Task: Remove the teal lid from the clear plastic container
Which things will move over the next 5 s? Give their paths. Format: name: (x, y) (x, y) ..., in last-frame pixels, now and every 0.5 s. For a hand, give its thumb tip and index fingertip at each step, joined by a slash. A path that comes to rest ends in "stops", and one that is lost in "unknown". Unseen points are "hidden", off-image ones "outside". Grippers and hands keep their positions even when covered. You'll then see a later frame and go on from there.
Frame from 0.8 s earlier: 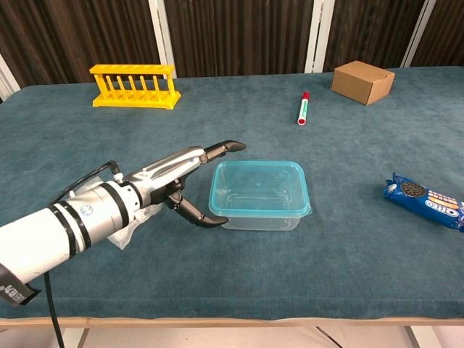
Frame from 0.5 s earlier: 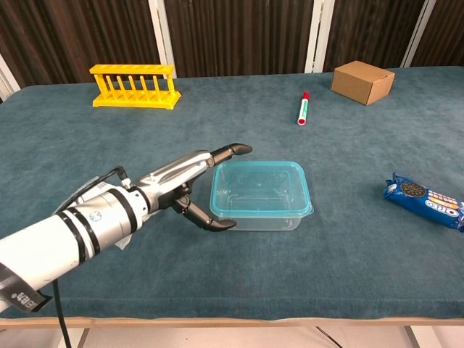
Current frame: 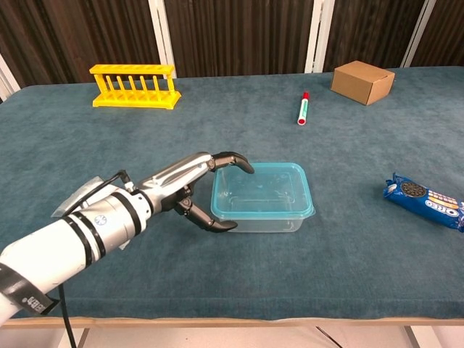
teal plastic lid: (262, 190) (270, 200) (268, 200) (265, 199) (264, 200) (262, 199) (260, 197) (253, 192) (241, 187) stops
clear plastic container: (262, 199) (270, 210) (267, 209) (265, 209) (264, 209) (262, 209) (259, 207) (253, 204) (241, 200) (237, 197) (240, 200)
left robot hand: (236, 225)/(253, 172) (244, 236)/(260, 184) (241, 236)/(257, 184) (239, 236)/(255, 184) (237, 236)/(254, 184) (235, 235)/(253, 184) (232, 233)/(250, 183) (226, 229)/(243, 181) (216, 224)/(233, 179) stops
right robot hand: outside outside outside (323, 235)/(309, 206) (311, 234)/(301, 208) (302, 232)/(295, 208) (298, 224)/(291, 200) (291, 211)/(283, 184) (276, 203)/(265, 175) (271, 204)/(261, 176) (267, 200)/(265, 183)

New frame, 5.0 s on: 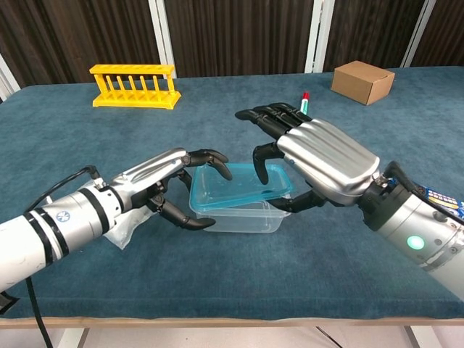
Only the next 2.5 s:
teal plastic lid: (240, 186) (256, 168) (284, 151) (343, 148) (336, 181) (336, 181)
clear plastic container: (240, 200) (243, 207) (245, 214) (240, 220) stops
left robot hand: (215, 222)/(231, 179) (202, 209)/(218, 150) (184, 196)/(201, 125) (156, 187)/(174, 118) (139, 194)/(163, 122) (76, 204)/(115, 128)
right robot hand: (267, 200)/(265, 183) (278, 179)/(282, 166) (300, 158)/(307, 148) (352, 152)/(355, 134) (370, 198)/(376, 144) (463, 174)/(460, 123)

